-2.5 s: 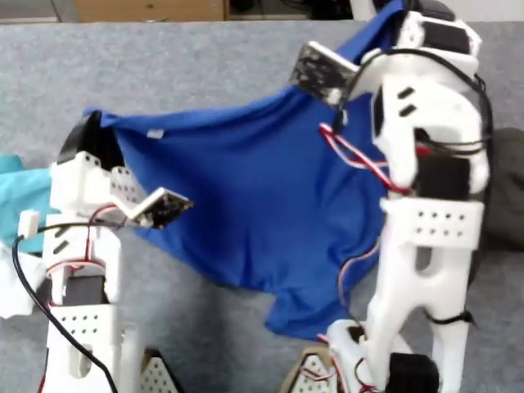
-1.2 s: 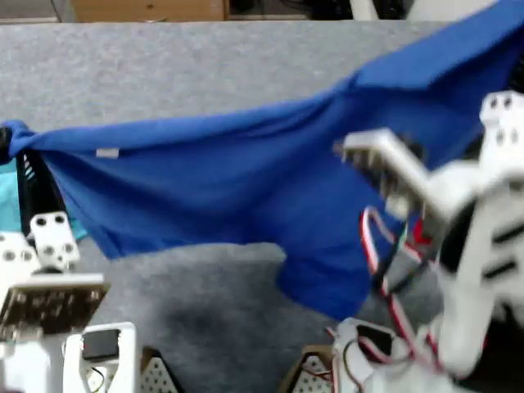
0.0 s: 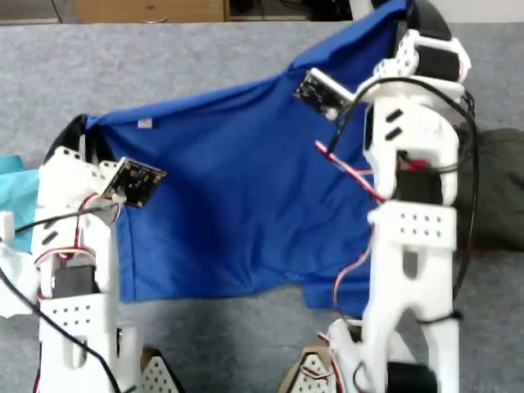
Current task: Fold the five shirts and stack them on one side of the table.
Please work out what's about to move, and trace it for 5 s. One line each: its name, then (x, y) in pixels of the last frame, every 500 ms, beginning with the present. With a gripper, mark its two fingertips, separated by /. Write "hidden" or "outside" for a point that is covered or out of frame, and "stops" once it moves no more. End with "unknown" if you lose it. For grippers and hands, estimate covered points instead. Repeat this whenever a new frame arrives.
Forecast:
blue T-shirt with white print: (266, 179) (262, 162) (255, 128) (264, 147) (264, 174) (263, 190) stops
left gripper: (83, 116)/(92, 122) (88, 80)/(95, 85) (88, 38)/(97, 43) (97, 84)/(104, 89) (114, 142)/(121, 146) (124, 189)/(130, 192) (123, 220)/(129, 223) (116, 227)/(129, 229) (108, 187)/(128, 188) (115, 165)/(138, 165) (113, 166)/(133, 166)
right gripper: (401, 7)/(410, 1) outside outside (368, 18)/(377, 14) (368, 99)/(375, 95) (367, 166)/(373, 162) (366, 213)/(372, 209) (369, 230)/(379, 221) (361, 194)/(378, 182) (346, 163)/(366, 151) (351, 157)/(370, 146)

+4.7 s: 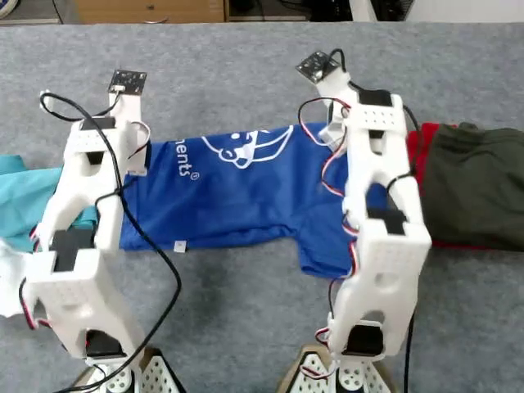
blue T-shirt with white print: (262, 192) (262, 192) (262, 192) (262, 192) (262, 192) (262, 192) (262, 192) (262, 192) (257, 189) (251, 185) (251, 185)
left gripper: (121, 166)/(145, 166) (107, 165)/(125, 165) (107, 146)/(129, 146) (154, 165)/(175, 170) (252, 201)/(269, 214) (327, 255)/(339, 271) (338, 260)/(347, 272) (350, 266)/(355, 272) (342, 239)/(346, 244) (329, 203)/(334, 209) (319, 185)/(324, 191)
right gripper: (341, 157)/(361, 146) (357, 156)/(376, 147) (358, 130)/(377, 120) (395, 104)/(417, 92) (463, 164)/(483, 156) (471, 242)/(487, 233) (470, 242)/(487, 233) (470, 242)/(486, 233) (467, 236)/(483, 228) (463, 229)/(479, 221) (458, 223)/(475, 214)

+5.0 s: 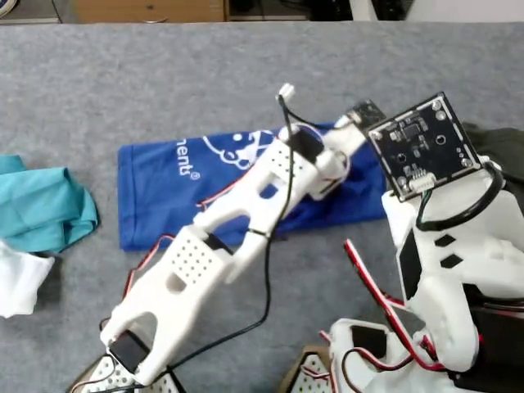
left gripper: (319, 185)/(324, 191) (315, 185)/(324, 195) (310, 185)/(323, 198) (303, 178)/(317, 191) (294, 165)/(309, 178) (240, 153)/(257, 160) (144, 154)/(169, 156) (112, 178)/(142, 181) (117, 190)/(149, 192) (118, 191)/(150, 194) (121, 192)/(149, 195)
right gripper: (458, 223)/(475, 214) (458, 223)/(475, 214) (458, 223)/(475, 214) (458, 226)/(474, 218) (457, 231)/(474, 223) (454, 232)/(471, 224) (440, 237)/(457, 230) (423, 254)/(440, 246) (418, 264)/(434, 256) (423, 262)/(439, 255) (427, 261)/(444, 255)

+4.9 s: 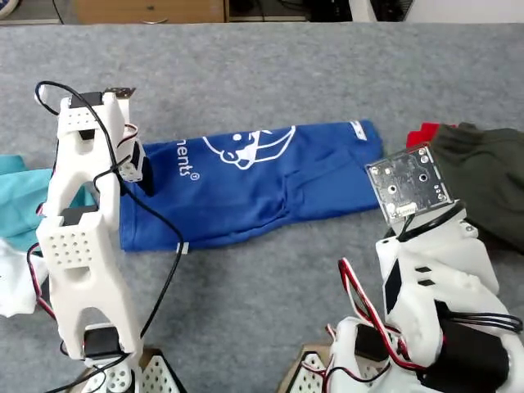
blue T-shirt with white print: (249, 183) (244, 183) (243, 182) (243, 179) (274, 175) (292, 172) (299, 171) (301, 173) stops
left gripper: (120, 192)/(151, 196) (129, 191)/(143, 193) (140, 183)/(147, 184) (152, 169)/(159, 171) (231, 156)/(238, 157) (289, 151)/(296, 153) (313, 150)/(322, 152) (323, 151)/(339, 154) (274, 154)/(295, 154) (160, 163)/(174, 158) (46, 172)/(53, 161)
right gripper: (427, 261)/(444, 255) (428, 262)/(444, 255) (428, 262)/(445, 255) (428, 262)/(445, 255) (430, 262)/(446, 255) (430, 262)/(446, 255) (430, 261)/(446, 255) (430, 260)/(446, 254) (415, 249)/(432, 243) (376, 221)/(395, 217) (338, 194)/(359, 190)

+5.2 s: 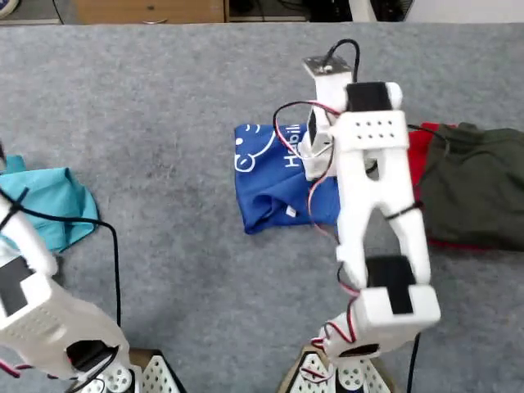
right gripper: (323, 183)/(345, 179) (329, 193)/(351, 192) (335, 203)/(357, 204) (340, 208)/(361, 212) (344, 207)/(364, 210) (346, 207)/(364, 211) (339, 217)/(349, 219) (347, 213)/(355, 215) (359, 204)/(371, 207) (351, 187)/(368, 190) (310, 165)/(327, 162)

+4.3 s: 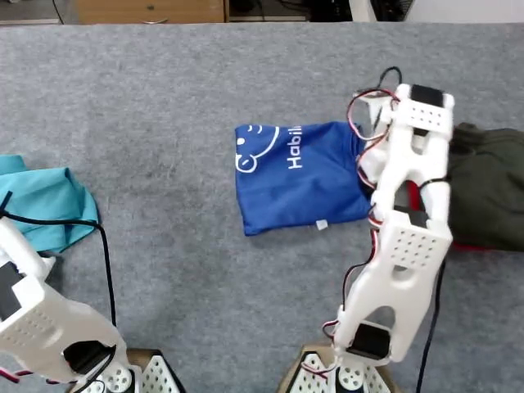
blue T-shirt with white print: (303, 176) (303, 176) (303, 176) (302, 176) (302, 176) (304, 176) (305, 176) (305, 176) (304, 176) (302, 177) (320, 171)
right gripper: (367, 196)/(384, 201) (326, 174)/(343, 173) (286, 151)/(302, 145) (260, 149)/(276, 141) (286, 147)/(301, 138) (325, 145)/(340, 136) (347, 150)/(365, 142) (341, 164)/(368, 162) (334, 176)/(366, 178) (332, 183)/(358, 186) (363, 162)/(373, 161)

